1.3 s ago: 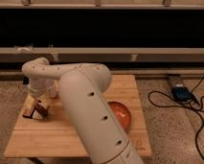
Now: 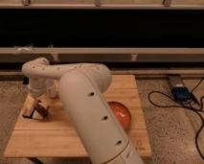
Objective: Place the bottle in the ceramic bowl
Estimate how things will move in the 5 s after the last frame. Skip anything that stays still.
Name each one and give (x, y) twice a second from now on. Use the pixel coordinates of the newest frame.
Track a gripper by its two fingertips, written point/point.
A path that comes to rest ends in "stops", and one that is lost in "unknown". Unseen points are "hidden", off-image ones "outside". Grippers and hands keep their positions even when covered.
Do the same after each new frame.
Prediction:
clear plastic bottle with white label: hidden hidden (76, 95) (76, 95) (76, 95) (76, 95) (76, 95) (76, 95) (75, 95) (73, 94) (71, 89)
robot's right gripper: (29, 111)/(45, 98) (29, 111)/(45, 98) (33, 109)/(48, 96) (45, 104)/(59, 91) (51, 99)/(64, 86) (57, 96)/(68, 82) (64, 98)/(73, 84) (65, 102)/(74, 88) (68, 101)/(73, 93) (70, 95)/(70, 93) (68, 88)/(68, 87)

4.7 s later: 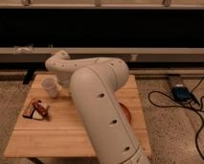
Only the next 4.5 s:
clear plastic bottle with white label: (71, 92) (71, 87) (78, 85) (89, 86) (97, 92) (105, 103) (112, 113) (115, 118) (115, 116) (111, 115)
robot's right gripper: (69, 92)/(70, 91) (67, 85)/(67, 84) (73, 83)/(74, 82) (84, 83)/(85, 82) (94, 86)/(95, 85) (102, 94)/(103, 93) (108, 106)/(109, 105) (103, 115)/(114, 109) (100, 112)/(116, 103) (100, 111)/(117, 101)

